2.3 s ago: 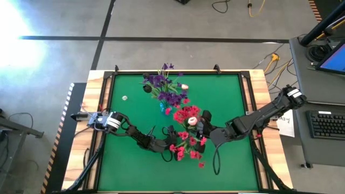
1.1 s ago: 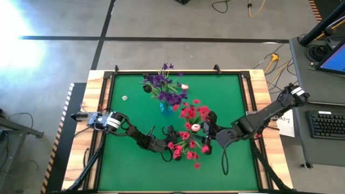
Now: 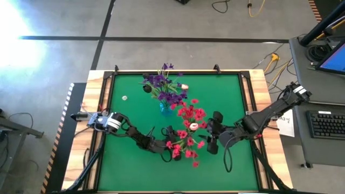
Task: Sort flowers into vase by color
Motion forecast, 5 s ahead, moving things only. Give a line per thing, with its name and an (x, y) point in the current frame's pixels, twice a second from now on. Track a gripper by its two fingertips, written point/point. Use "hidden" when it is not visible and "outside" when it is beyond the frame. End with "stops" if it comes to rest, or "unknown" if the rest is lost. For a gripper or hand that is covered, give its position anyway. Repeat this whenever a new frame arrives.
robot's left gripper: (186, 134)/(190, 144) (187, 135)/(190, 145) (186, 134)/(189, 145) (184, 134)/(188, 144) (182, 134)/(186, 144) (181, 133)/(186, 143) (181, 134)/(185, 144) (180, 133)/(184, 144) (179, 133)/(183, 143) stops
robot's right gripper: (199, 135)/(200, 128) (200, 133)/(202, 126) (200, 133)/(202, 126) (200, 132)/(202, 125) (200, 132)/(202, 125) (203, 130)/(205, 123) (203, 129)/(205, 122) stops

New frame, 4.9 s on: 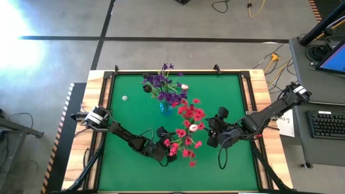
pale pink tulip: (189, 131) (189, 131) (189, 131) (189, 131) (189, 131) (189, 131) (189, 132) (190, 133) (190, 134) (194, 136) (197, 137)
robot's left gripper: (177, 134)/(182, 144) (175, 133)/(180, 143) (174, 133)/(179, 143) (169, 132)/(174, 143) (160, 133)/(164, 144) (148, 132)/(152, 145) (143, 124)/(149, 137) (142, 123)/(148, 135) stops
robot's right gripper: (203, 127)/(205, 120) (203, 126)/(206, 120) (206, 125)/(209, 118) (206, 110)/(209, 104) (205, 99)/(209, 94) (202, 89)/(206, 84) (198, 79)/(202, 75) (187, 81)/(189, 77) (181, 83)/(183, 78) (180, 87)/(181, 80) (181, 92)/(183, 85)

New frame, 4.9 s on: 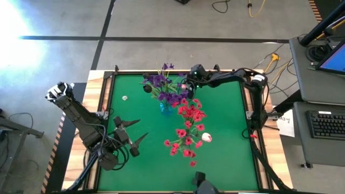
pale pink tulip: (176, 94) (176, 94) (179, 92) (191, 89) (205, 96) (201, 92) (202, 92) (203, 91) (206, 77) (209, 80) (211, 97)
robot's left gripper: (141, 121)/(148, 133) (141, 121)/(148, 133) (141, 121)/(148, 133) (141, 120)/(148, 132) (141, 120)/(148, 132) (142, 121)/(148, 133) (141, 121)/(148, 133) (141, 120)/(148, 132) (141, 117)/(148, 130) (154, 114)/(160, 129) (164, 121)/(169, 136)
robot's right gripper: (181, 91)/(182, 84) (183, 90)/(184, 86) (189, 90)/(189, 89) (206, 89)/(206, 87) (219, 97)/(223, 93) (208, 98)/(212, 92) (204, 95)/(206, 90) (205, 92)/(205, 92) (206, 77)/(207, 77) (209, 75)/(209, 75) (211, 95)/(211, 95)

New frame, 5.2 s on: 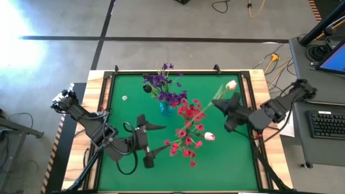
pale pink tulip: (211, 104) (201, 117) (202, 114) (204, 112) (198, 118) (197, 116) (197, 115) (197, 115) (192, 107) (186, 103) (190, 117)
robot's left gripper: (166, 127)/(170, 144) (168, 124)/(172, 141) (175, 123)/(177, 140) (177, 120)/(179, 138) (184, 122)/(184, 139) (187, 125)/(188, 138) (187, 130)/(187, 131) (188, 127)/(188, 127) (185, 119)/(185, 119) (171, 112)/(171, 112) (172, 125)/(172, 125)
robot's right gripper: (212, 101)/(212, 101) (205, 113)/(205, 113) (203, 114)/(203, 114) (204, 110)/(204, 110) (197, 118)/(197, 118) (195, 116)/(195, 116) (195, 115)/(196, 115) (197, 113)/(198, 114) (201, 115)/(204, 115) (207, 113)/(212, 104) (206, 136)/(205, 127)

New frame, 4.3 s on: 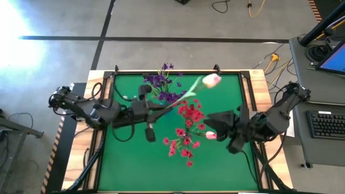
pale pink tulip: (184, 97) (189, 111) (193, 126) (196, 133) (197, 131) (197, 129) (198, 128) (215, 122) (233, 117) (245, 114) (234, 119)
robot's left gripper: (173, 108)/(173, 108) (171, 122)/(171, 123) (180, 134)/(180, 134) (190, 139)/(190, 139) (190, 134)/(190, 134) (191, 134)/(191, 134) (191, 134)/(191, 134) (190, 135)/(193, 147) (190, 138)/(191, 152) (170, 133)/(172, 146) (162, 137)/(165, 148)
robot's right gripper: (203, 120)/(207, 115) (213, 130)/(212, 119) (202, 136)/(202, 127) (197, 137)/(196, 123) (194, 134)/(193, 122) (194, 133)/(193, 120) (192, 127)/(192, 123) (205, 129)/(205, 128) (228, 115)/(228, 114) (235, 120)/(235, 119) (215, 135)/(215, 135)

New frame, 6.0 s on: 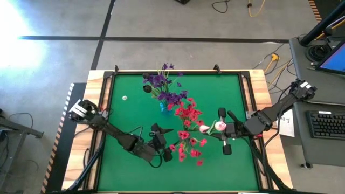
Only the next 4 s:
pale pink tulip: (211, 130) (211, 130) (211, 130) (211, 130) (211, 130) (209, 130) (206, 129) (203, 129) (200, 130)
robot's left gripper: (174, 131)/(179, 142) (174, 130)/(179, 142) (172, 127)/(179, 141) (179, 131)/(185, 143) (179, 131)/(186, 144) (182, 131)/(188, 143) (184, 130)/(189, 142) stops
robot's right gripper: (203, 133)/(203, 132) (203, 133)/(203, 132) (203, 133)/(203, 132) (203, 133)/(203, 132) (203, 133)/(203, 133) (203, 132)/(203, 131) (196, 131)/(196, 130) (195, 129)/(195, 129) (192, 130)/(192, 130)

